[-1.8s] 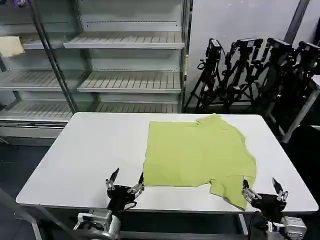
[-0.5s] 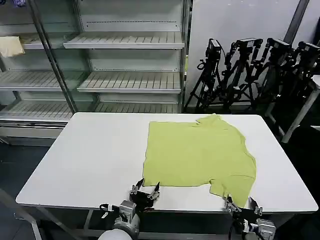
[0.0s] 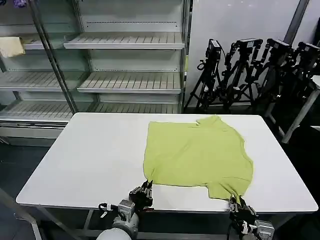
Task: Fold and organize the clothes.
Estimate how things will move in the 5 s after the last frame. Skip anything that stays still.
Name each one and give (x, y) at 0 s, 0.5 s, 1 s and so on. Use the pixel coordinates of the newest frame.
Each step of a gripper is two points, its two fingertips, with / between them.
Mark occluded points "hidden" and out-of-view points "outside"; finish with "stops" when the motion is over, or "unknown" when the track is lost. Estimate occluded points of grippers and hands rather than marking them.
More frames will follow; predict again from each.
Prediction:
lime green t-shirt: (199, 157) (197, 162) (192, 164) (190, 159) (192, 156) (192, 156) (191, 155) (191, 155) (191, 155) (191, 156) (191, 160)
robot's left gripper: (149, 183)/(150, 183) (144, 185)/(144, 185) (133, 185)/(134, 185) (139, 177)/(139, 177) (146, 161)/(147, 161) (146, 149)/(146, 149) (146, 148)/(149, 150) (136, 147)/(152, 154) (130, 153)/(146, 159) (140, 163)/(140, 164) (140, 167)/(140, 167)
robot's right gripper: (233, 197)/(233, 197) (236, 197)/(236, 197) (239, 184)/(239, 184) (241, 166)/(241, 166) (241, 161)/(241, 161) (238, 159)/(238, 159) (231, 160)/(231, 160) (220, 164)/(238, 162) (227, 170)/(246, 168) (240, 177)/(240, 177) (240, 179)/(240, 179)

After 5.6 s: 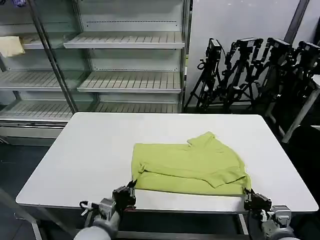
lime green t-shirt: (190, 169) (186, 174) (186, 174) (186, 174) (186, 174) (186, 174) (186, 174) (187, 174) (187, 173) (187, 172) (188, 177)
robot's left gripper: (134, 184)/(135, 184) (116, 184)/(136, 190) (109, 168)/(128, 172) (117, 149)/(134, 151) (126, 146)/(142, 148) (137, 151)/(137, 151) (138, 154)/(138, 154) (138, 155)/(139, 155) (136, 150)/(137, 150) (133, 146)/(134, 146) (133, 155)/(134, 155)
robot's right gripper: (243, 186)/(243, 186) (237, 181)/(258, 178) (229, 156)/(249, 155) (214, 138)/(231, 137) (207, 136)/(223, 136) (202, 136)/(214, 137) (206, 137)/(206, 137) (204, 137)/(204, 137) (207, 130)/(207, 130) (213, 128)/(213, 128) (223, 140)/(223, 140)

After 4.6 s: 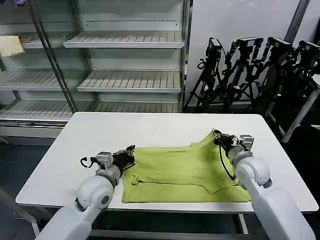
lime green t-shirt: (187, 172) (188, 179) (188, 184) (188, 184) (188, 184) (188, 184) (189, 184) (190, 184) (170, 179) (162, 176) (175, 176)
robot's left gripper: (133, 146)/(133, 146) (134, 157)/(135, 157) (124, 167)/(142, 172) (124, 170)/(142, 175) (126, 175)/(144, 177) (131, 181)/(138, 181) (136, 183)/(137, 183) (137, 179)/(137, 179) (115, 166)/(115, 166) (116, 155)/(116, 155) (154, 154)/(154, 154)
robot's right gripper: (215, 130)/(215, 130) (224, 143)/(224, 143) (218, 161)/(235, 161) (221, 166)/(239, 166) (225, 173)/(244, 174) (227, 176)/(247, 177) (228, 177)/(248, 178) (229, 176)/(249, 177) (228, 175)/(248, 176) (228, 178)/(248, 180) (230, 179)/(250, 180)

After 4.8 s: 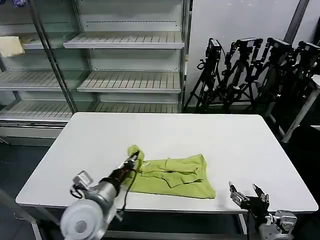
lime green t-shirt: (171, 176) (181, 176) (183, 177) (185, 177) (186, 178) (186, 178) (186, 178) (188, 178) (187, 178) (151, 171) (112, 163)
robot's left gripper: (138, 153)/(139, 153) (173, 156)/(173, 155) (184, 160)/(197, 151) (184, 158)/(196, 149) (154, 158)/(169, 153) (157, 166)/(172, 163) (164, 167)/(165, 166) (164, 168)/(164, 168) (165, 168)/(165, 168) (134, 160)/(135, 159) (75, 135)/(76, 135)
robot's right gripper: (230, 179)/(250, 181) (230, 178)/(250, 180) (232, 178)/(251, 180) (231, 178)/(251, 179) (229, 177)/(249, 178) (232, 176)/(253, 178) (235, 176)/(255, 177) (236, 175)/(257, 178) (237, 174)/(258, 177) (233, 173)/(254, 175) (228, 167)/(248, 169)

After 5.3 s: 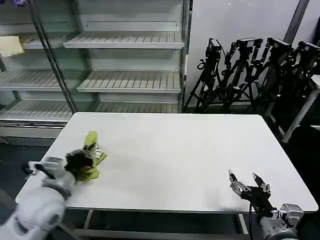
lime green t-shirt: (90, 158) (125, 154) (169, 143) (183, 138) (142, 133) (101, 128) (103, 132) (135, 143) (154, 150) (157, 150) (159, 151)
robot's left gripper: (93, 143)/(93, 143) (144, 147)/(144, 147) (186, 129)/(186, 129) (211, 129)/(212, 129) (179, 111)/(180, 111) (95, 101)/(95, 101) (119, 138)/(120, 138) (159, 142)/(159, 142) (175, 133)/(191, 140) (180, 131)/(197, 133) (130, 129)/(148, 130)
robot's right gripper: (230, 168)/(250, 170) (233, 172)/(253, 174) (239, 171)/(259, 174) (241, 173)/(262, 176) (242, 174)/(263, 177) (234, 175)/(255, 178) (235, 177)/(256, 180) (238, 179)/(259, 182) (240, 178)/(261, 182) (239, 174)/(261, 177) (238, 164)/(261, 165)

